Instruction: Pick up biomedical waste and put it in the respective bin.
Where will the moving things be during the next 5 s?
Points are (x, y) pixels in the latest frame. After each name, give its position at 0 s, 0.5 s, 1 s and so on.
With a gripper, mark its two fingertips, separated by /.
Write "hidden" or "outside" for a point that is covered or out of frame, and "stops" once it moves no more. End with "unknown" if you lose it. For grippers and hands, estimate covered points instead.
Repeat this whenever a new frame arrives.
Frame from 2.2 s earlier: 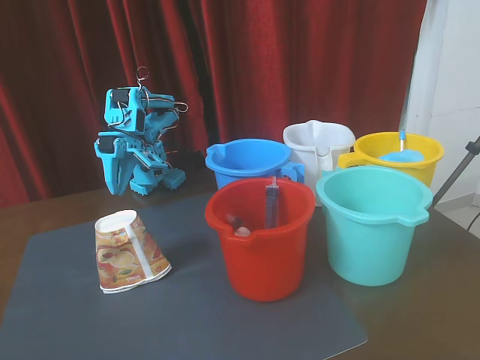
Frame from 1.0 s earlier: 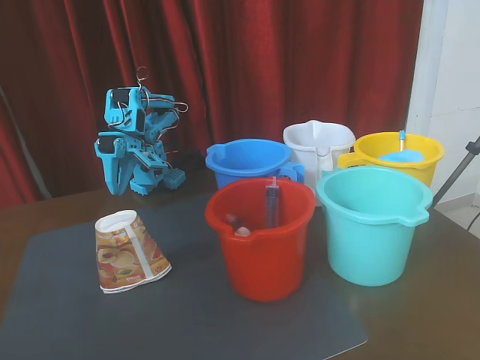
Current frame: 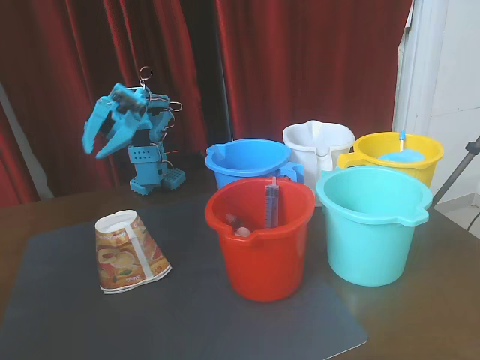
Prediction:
gripper: (97, 158)/(93, 156) (103, 182)/(97, 182) (98, 183)/(50, 183) (151, 182)/(76, 193) (151, 191)/(88, 215) (141, 187)/(102, 209) (96, 191)/(58, 213) (100, 190)/(70, 216) (121, 192)/(93, 221) (131, 191)/(103, 220) (136, 207)/(110, 248)

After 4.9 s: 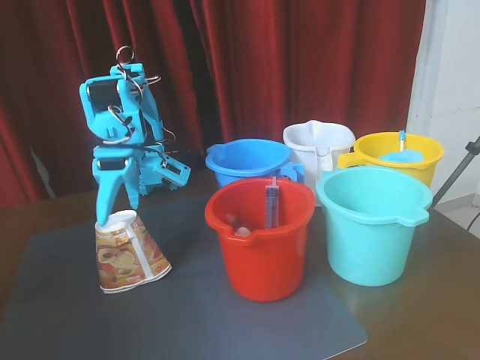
orange printed paper cup: (129, 252) (128, 252) (128, 251) (128, 251) (131, 250) (123, 237) (173, 186) (238, 127) (297, 83) (337, 97) (376, 111)
gripper: (135, 204)/(108, 243) (135, 208)/(109, 249) (134, 213)/(101, 251) (125, 226)/(106, 247) (122, 243)/(116, 248) (117, 228)/(106, 231) (144, 159)/(131, 160) (210, 115)/(199, 119) (276, 91)/(267, 94) (342, 91)/(336, 95) (356, 119)/(350, 122)

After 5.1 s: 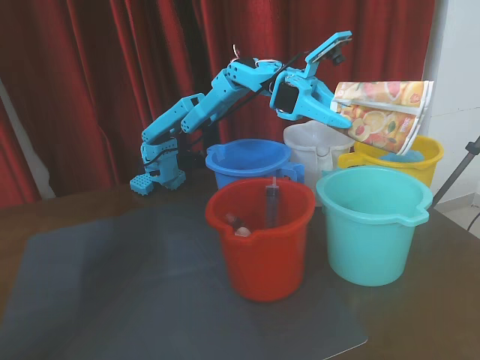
orange printed paper cup: (384, 113) (378, 117) (355, 135) (367, 122) (368, 125) (369, 128) (369, 155) (368, 219) (368, 232) stops
gripper: (356, 119)/(351, 123) (358, 115)/(353, 119) (366, 108)/(358, 113) (373, 76)/(365, 79) (373, 72)/(365, 75) (367, 92)/(355, 95) (367, 92)/(345, 99) (339, 135)/(327, 140) outside (138, 113)/(130, 102) (146, 192)/(145, 191)

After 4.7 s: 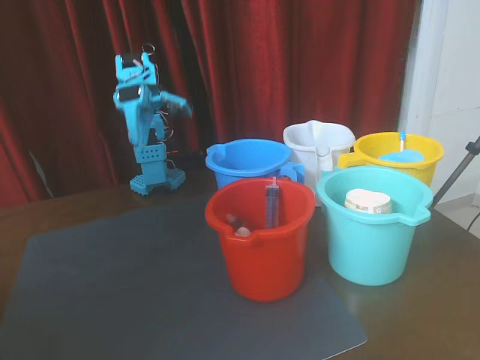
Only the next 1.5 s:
gripper: (144, 153)/(140, 149) (148, 193)/(147, 193) stops

